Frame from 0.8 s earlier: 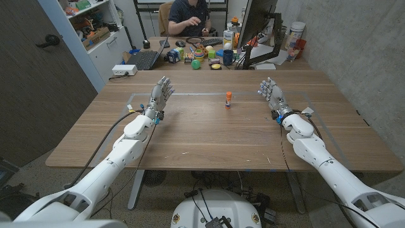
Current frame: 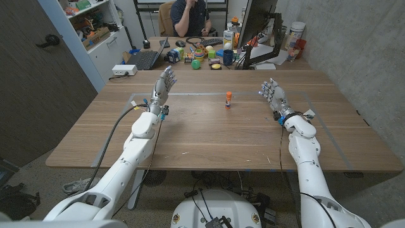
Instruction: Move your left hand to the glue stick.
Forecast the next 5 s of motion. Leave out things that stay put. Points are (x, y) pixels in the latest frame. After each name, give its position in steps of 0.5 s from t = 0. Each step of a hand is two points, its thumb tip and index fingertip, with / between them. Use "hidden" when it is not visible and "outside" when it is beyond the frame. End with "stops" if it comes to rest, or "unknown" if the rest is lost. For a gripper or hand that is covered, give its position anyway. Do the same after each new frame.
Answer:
left robot hand: (170, 67)/(173, 71) (185, 54)/(185, 51) (201, 41)/(196, 31) (220, 46)/(216, 31) (237, 57)/(236, 39) (242, 75)/(245, 57) (241, 90)/(245, 74) (238, 98)/(245, 84) stops

